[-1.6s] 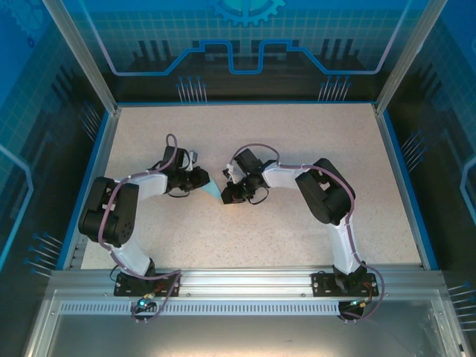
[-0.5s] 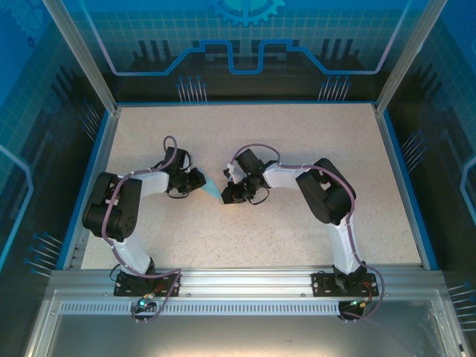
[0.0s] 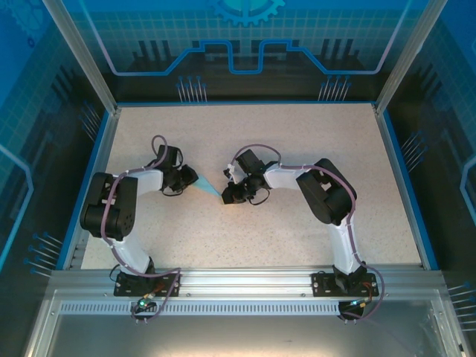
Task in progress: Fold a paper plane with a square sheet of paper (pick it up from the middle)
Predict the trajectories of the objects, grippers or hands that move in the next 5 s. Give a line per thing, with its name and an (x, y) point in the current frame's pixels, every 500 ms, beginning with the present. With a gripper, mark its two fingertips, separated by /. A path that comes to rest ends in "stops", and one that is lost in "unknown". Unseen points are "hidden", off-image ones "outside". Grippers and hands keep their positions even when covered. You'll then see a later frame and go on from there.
light blue folded paper plane: (203, 184) (214, 188) (225, 193) stops
robot's left gripper: (191, 181)/(194, 179) (192, 180)/(195, 178) (220, 192)/(222, 190) (223, 194)/(227, 193) (211, 190)/(215, 187) (200, 181)/(205, 178) (199, 184)/(214, 178) (212, 192)/(233, 187) (220, 190)/(236, 188) (222, 188)/(223, 188) (219, 187)/(231, 185)
robot's right gripper: (224, 204)/(225, 204) (231, 202)/(233, 202) (234, 193)/(236, 193) (235, 203)/(237, 203) (236, 204)/(238, 204) (235, 204)/(238, 203) (234, 188)/(250, 187) (261, 189)/(284, 190) (272, 186)/(294, 189) stops

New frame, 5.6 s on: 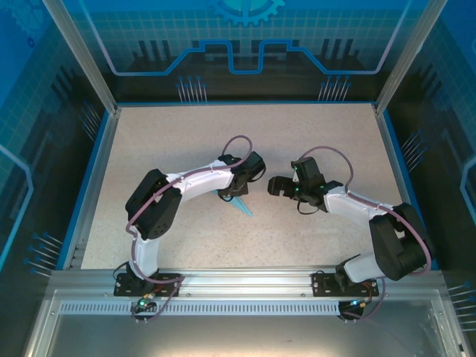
light blue folded paper plane: (228, 195) (232, 192) (246, 190) (246, 201) (245, 204) (245, 204) (245, 204) (246, 203) (248, 202) (250, 200) (251, 198)
robot's left gripper: (225, 191)/(230, 191) (224, 187)/(224, 187) (237, 182)/(237, 182) (236, 197)/(236, 197) (233, 199)/(233, 199) (234, 198)/(234, 198) (233, 197)/(233, 197) (233, 199)/(233, 199) (225, 199)/(232, 194) (204, 200)/(216, 191) (203, 202)/(216, 192)
robot's right gripper: (272, 186)/(294, 190) (272, 187)/(294, 191) (273, 187)/(295, 191) (251, 197)/(268, 195) (243, 212)/(258, 210) (241, 211)/(253, 209) (241, 210)/(256, 209) (242, 212)/(250, 211) (246, 210)/(247, 210) (255, 203)/(255, 203) (253, 206)/(255, 205)

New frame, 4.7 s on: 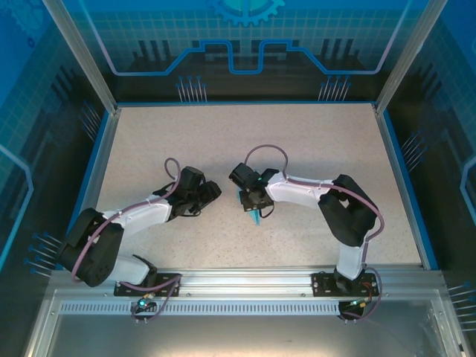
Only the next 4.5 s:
light blue folded paper plane: (251, 199) (251, 197) (259, 184) (266, 171) stops
robot's left gripper: (204, 202)/(216, 192) (203, 203)/(216, 193) (187, 206)/(208, 194) (180, 205)/(203, 193) (163, 185)/(187, 173) (134, 178)/(160, 169) (143, 177)/(169, 174) (151, 171)/(174, 170) (158, 168)/(182, 168) (156, 166)/(181, 166)
robot's right gripper: (253, 203)/(255, 203) (254, 205)/(254, 205) (270, 179)/(270, 179) (268, 178)/(271, 177) (276, 149)/(300, 148) (328, 161)/(357, 168) (319, 171)/(346, 170) (312, 166)/(338, 164) (307, 171)/(332, 167) (307, 168)/(332, 165)

